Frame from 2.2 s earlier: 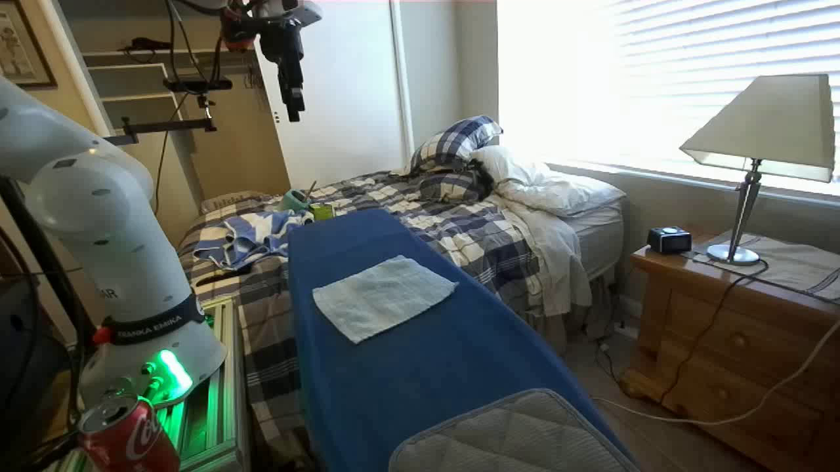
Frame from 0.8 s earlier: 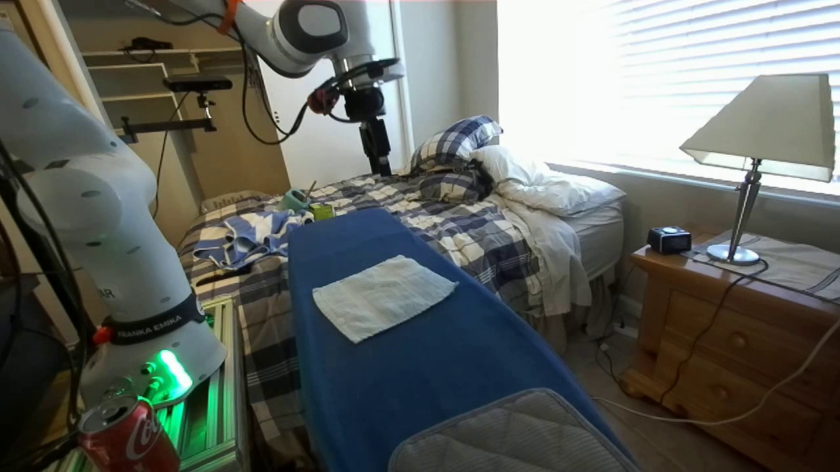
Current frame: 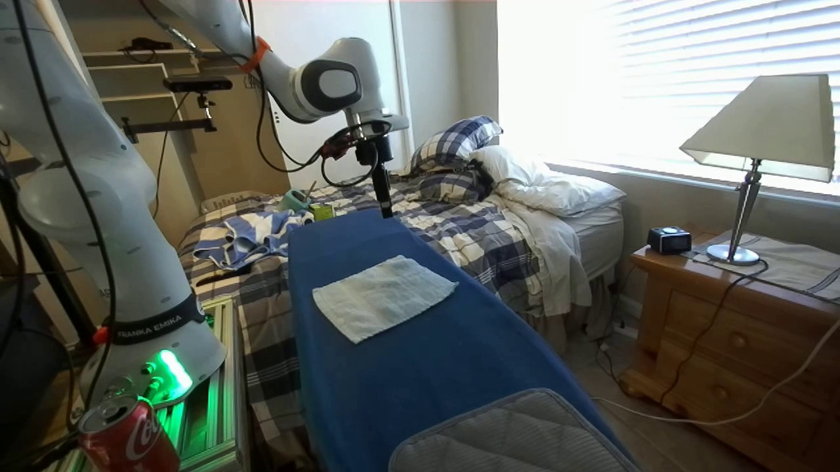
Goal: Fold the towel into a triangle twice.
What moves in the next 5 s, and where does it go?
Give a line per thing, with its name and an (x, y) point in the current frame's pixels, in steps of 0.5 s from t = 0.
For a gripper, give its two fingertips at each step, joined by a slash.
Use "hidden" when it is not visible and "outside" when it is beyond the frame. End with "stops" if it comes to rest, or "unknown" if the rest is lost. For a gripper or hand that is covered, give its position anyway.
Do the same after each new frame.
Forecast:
gripper: (388, 216)/(388, 207) (392, 227)/(392, 216) (397, 246)/(397, 233) (400, 257)/(401, 245) (397, 260)/(398, 250) (398, 259)/(399, 257) (399, 257)/(399, 256) (391, 253)/(391, 252) (377, 259)/(378, 259) (380, 265)/(380, 264) (373, 272)/(374, 271)

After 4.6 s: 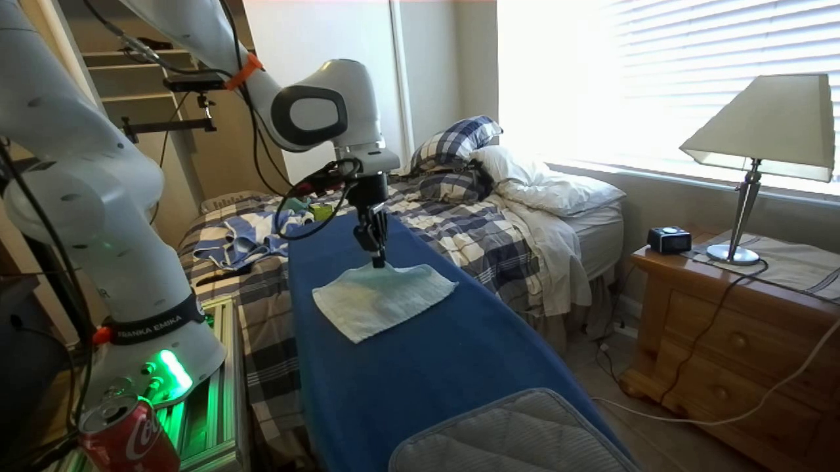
gripper: (380, 266)/(381, 265) (371, 273)/(372, 272) (370, 279)/(371, 279) (364, 286)/(365, 285) (363, 293)/(364, 292) (363, 296)/(364, 295) (361, 298)/(363, 298) (361, 302)/(361, 301) (357, 307)/(363, 301) (357, 302)/(373, 288) (384, 286)/(398, 268)

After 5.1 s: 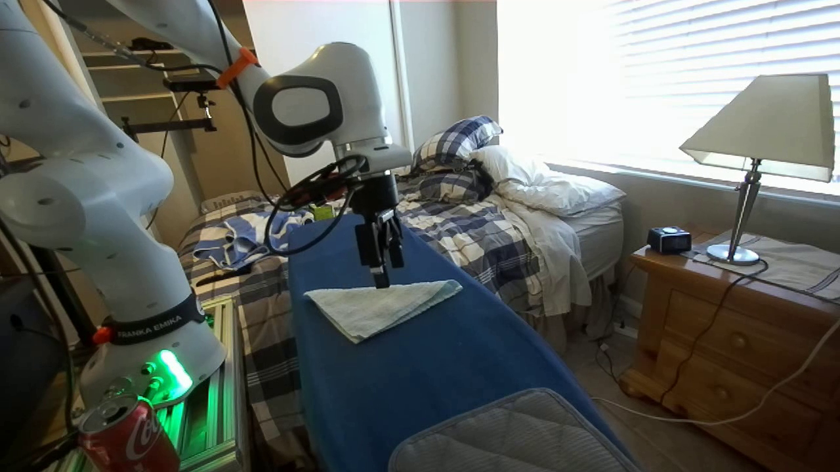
gripper: (384, 285)/(398, 267) (385, 286)/(399, 268) (417, 283)/(423, 265) (439, 284)/(438, 265) (451, 286)/(448, 269) (457, 287)/(455, 279) (457, 284)/(457, 284) (469, 274)/(469, 273) (460, 261)/(460, 260) (459, 266)/(456, 257) (465, 274)/(459, 255)

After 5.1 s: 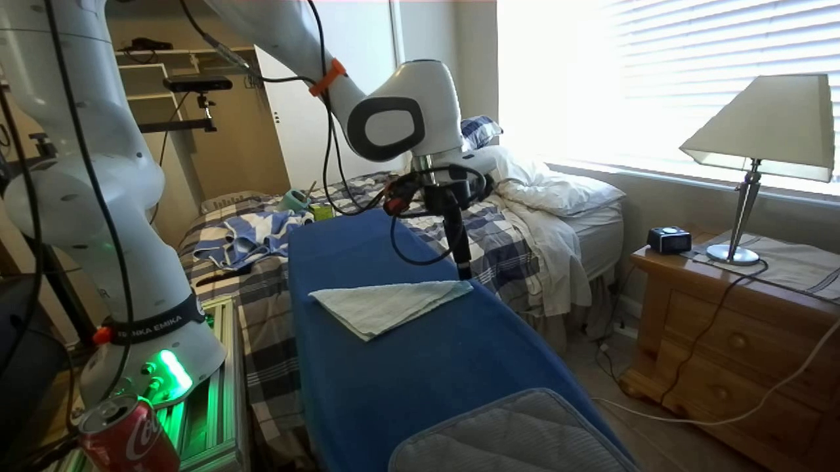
white towel: (386, 304) (386, 304) (386, 304) (386, 304) (386, 303) (379, 303) (372, 303) (365, 303) (360, 303) (354, 302) (351, 301)
gripper: (465, 277)/(459, 258) (466, 289)/(461, 272) (467, 289)/(465, 283) (466, 287)/(466, 286) (461, 281)/(460, 281) (435, 273)/(435, 272) (410, 264)/(410, 264) (383, 266)/(383, 265) (365, 269)/(366, 269) (351, 270)/(351, 269) (343, 269)/(344, 269)

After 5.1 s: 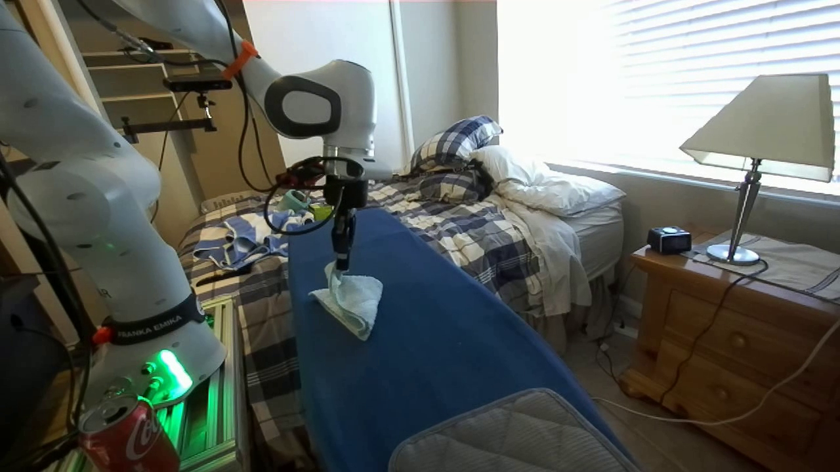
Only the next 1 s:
gripper: (343, 269)/(343, 268) (339, 271)/(341, 266) (340, 261)/(347, 249)

